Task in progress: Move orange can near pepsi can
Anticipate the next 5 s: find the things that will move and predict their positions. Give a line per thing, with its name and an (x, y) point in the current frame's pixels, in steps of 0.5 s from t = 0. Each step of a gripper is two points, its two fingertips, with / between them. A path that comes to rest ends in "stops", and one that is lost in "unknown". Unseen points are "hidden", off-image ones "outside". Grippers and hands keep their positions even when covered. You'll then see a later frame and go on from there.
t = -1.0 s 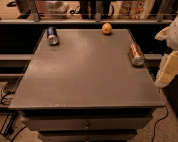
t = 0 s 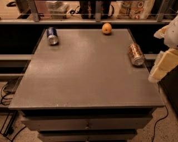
orange soda can: (136, 54) (136, 54) (136, 54) (136, 54) (136, 54) (136, 54) (136, 54) (134, 53) (131, 51) (122, 48) (112, 40)
robot gripper: (152, 80)/(155, 35) (144, 75)/(153, 36) (137, 70)/(151, 39) (135, 69)/(151, 39) (132, 67)/(150, 40) (129, 65)/(149, 43) (129, 65)/(150, 45) (129, 63)/(145, 48) (129, 61)/(140, 50) (123, 56)/(130, 46) (115, 48)/(120, 38)

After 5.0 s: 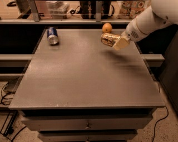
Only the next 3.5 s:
orange soda can: (112, 40) (102, 39) (92, 38) (85, 35) (77, 33) (68, 32) (65, 34) (67, 37)
blue pepsi can: (52, 36) (52, 36) (52, 36) (52, 36) (52, 36) (52, 36) (52, 36) (46, 36)
robot gripper: (115, 48)/(120, 38) (105, 47)/(109, 36) (95, 45)/(99, 35) (88, 42)/(92, 32) (79, 40)/(84, 31) (71, 39)/(75, 30) (66, 39)/(71, 30) (61, 42)/(74, 29)

